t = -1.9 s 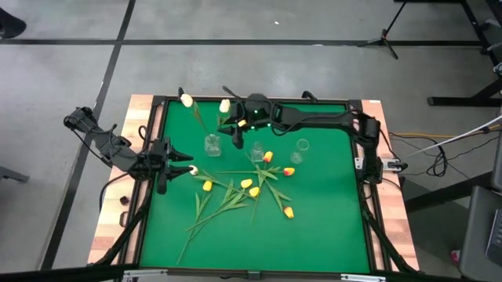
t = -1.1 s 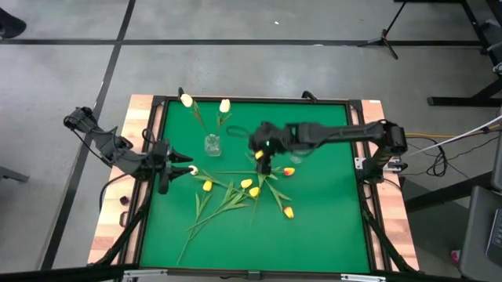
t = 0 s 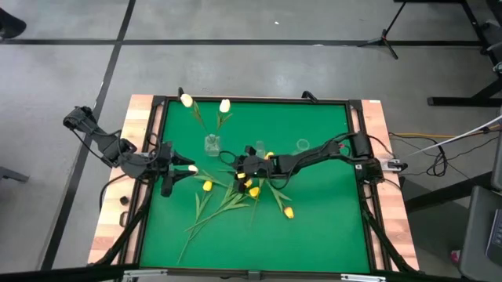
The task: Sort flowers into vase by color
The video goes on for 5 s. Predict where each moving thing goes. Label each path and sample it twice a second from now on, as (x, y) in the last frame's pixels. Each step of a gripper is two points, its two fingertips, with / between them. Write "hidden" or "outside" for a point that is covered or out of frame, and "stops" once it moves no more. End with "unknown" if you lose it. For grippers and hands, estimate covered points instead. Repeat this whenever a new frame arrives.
white tulip: (219, 183) (219, 183) (219, 183) (219, 183) (219, 183) (214, 172) (211, 157) (205, 150) (210, 148) (228, 136) (221, 138)
robot's left gripper: (195, 163)/(195, 172) (195, 162)/(195, 171) (195, 162)/(195, 171) (195, 163)/(195, 171) (195, 163)/(195, 171) (195, 163)/(195, 171) (193, 167)/(192, 176) (188, 168)/(188, 178) (184, 172)/(183, 182) (183, 165)/(183, 175) (184, 161)/(186, 171)
robot's right gripper: (227, 172)/(229, 165) (220, 179)/(222, 172) (220, 183)/(223, 176) (218, 186)/(220, 179) (222, 184)/(222, 183) (215, 176)/(215, 176) (215, 161)/(215, 161) (208, 152)/(208, 152) (207, 153)/(207, 153) (223, 140)/(223, 140) (218, 139)/(218, 139)

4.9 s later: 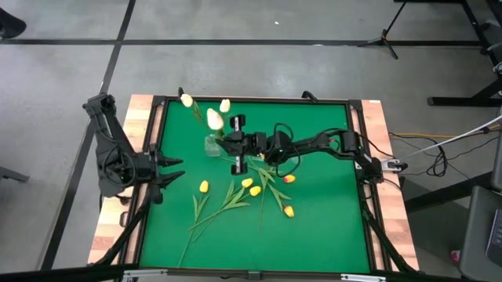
white tulip: (222, 137) (219, 142) (216, 148) (213, 153) (211, 155) (209, 157) (208, 157) (205, 147) (201, 146) (187, 121) (185, 122)
robot's left gripper: (183, 162)/(184, 172) (193, 167)/(194, 179) (211, 165)/(211, 177) (221, 166)/(220, 177) (224, 164)/(224, 175) (224, 164)/(224, 171) (224, 168)/(224, 168) (218, 156)/(218, 156) (210, 143)/(210, 143) (202, 137)/(202, 137) (203, 135)/(203, 135)
robot's right gripper: (218, 138)/(218, 138) (214, 143)/(214, 143) (213, 156)/(213, 156) (211, 158)/(211, 158) (210, 160)/(210, 160) (209, 163)/(209, 163) (207, 164)/(207, 163) (210, 159)/(207, 153) (226, 160)/(220, 154) (257, 167)/(250, 160) (280, 159)/(278, 150)

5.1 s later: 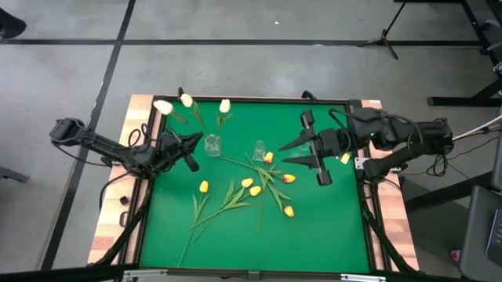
white tulip: (184, 122) (187, 125) (191, 124) (195, 125) (197, 135) stops
white tulip: (219, 124) (219, 124) (219, 124) (218, 125) (219, 126) (218, 128) (217, 131) stops
robot's left gripper: (203, 133)/(203, 133) (203, 133)/(203, 133) (204, 132)/(204, 132) (208, 135)/(208, 135) (208, 136)/(210, 139) (201, 132)/(206, 137) (199, 135)/(204, 140) (195, 137)/(201, 142) (201, 152)/(204, 158) (204, 183)/(203, 189) (202, 183)/(202, 189)
robot's right gripper: (282, 162)/(280, 152) (283, 168)/(281, 158) (283, 168)/(280, 158) (283, 169)/(280, 159) (284, 172)/(281, 163) (284, 173)/(281, 164) (284, 174)/(281, 165) (284, 173)/(282, 164) (285, 158)/(286, 151) (263, 179)/(265, 173) (269, 186)/(272, 182)

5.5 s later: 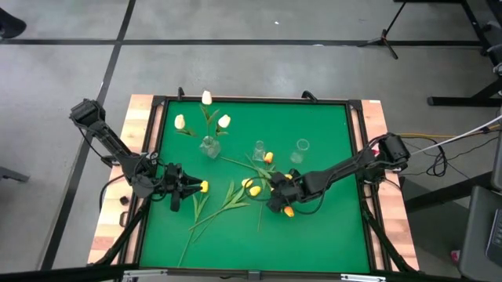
orange tulip: (272, 188) (277, 185) (283, 183) (287, 163) (290, 141) (294, 128) (296, 121) (295, 125) (295, 128) (290, 131) (286, 131)
robot's right gripper: (271, 192)/(274, 188) (272, 193)/(273, 191) (277, 191)/(278, 191) (293, 165)/(293, 165) (294, 143)/(294, 142) (296, 127)/(296, 126) (297, 117)/(297, 116) (298, 121)/(298, 121) (299, 124)/(298, 124) (295, 124)/(294, 123) (288, 123)/(287, 123)

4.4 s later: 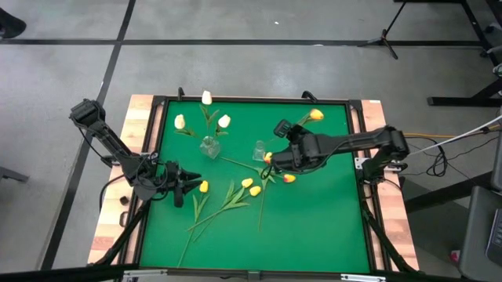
orange tulip: (291, 131) (286, 131) (283, 132) (279, 133) (277, 133) (274, 133) stops
robot's right gripper: (296, 125)/(295, 125) (289, 123)/(289, 122) (280, 127)/(279, 126) (279, 130)/(278, 130) (278, 126)/(277, 126) (278, 130)/(273, 129) (273, 129)/(265, 127) (258, 123)/(252, 120) (246, 142)/(242, 138) (274, 164)/(271, 156) (284, 143)/(283, 135)

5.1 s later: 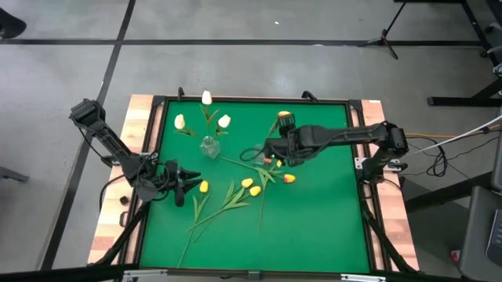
robot's right gripper: (285, 140)/(284, 132) (266, 133)/(264, 126) (273, 125)/(271, 117) (286, 130)/(286, 121) (282, 139)/(282, 130) (284, 179)/(283, 170) (292, 194)/(292, 185) (271, 177)/(274, 170) (264, 175)/(268, 168) (263, 175)/(267, 169) (263, 175)/(264, 173)

